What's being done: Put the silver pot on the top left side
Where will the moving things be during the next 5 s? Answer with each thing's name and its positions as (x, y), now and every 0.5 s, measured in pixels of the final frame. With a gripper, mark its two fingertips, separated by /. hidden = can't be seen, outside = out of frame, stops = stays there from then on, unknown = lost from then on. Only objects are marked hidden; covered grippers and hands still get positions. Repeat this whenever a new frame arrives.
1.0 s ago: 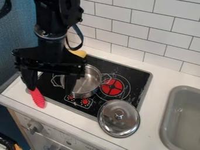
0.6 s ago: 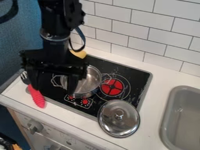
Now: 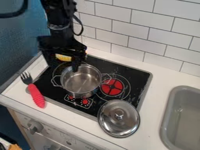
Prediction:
silver pot: (81, 81) (81, 81) (81, 81) (81, 81) (84, 76) (91, 65) (117, 65) (141, 68) (144, 72) (146, 76) (146, 76)
black robot gripper: (52, 68)/(75, 72) (61, 68)/(80, 74) (61, 71)/(78, 78) (63, 76)/(74, 83) (69, 75)/(72, 78) (74, 66)/(77, 68) (97, 65)/(100, 67) (120, 66)/(124, 68) (120, 71)/(126, 73) (121, 75)/(129, 78) (104, 68)/(118, 72)

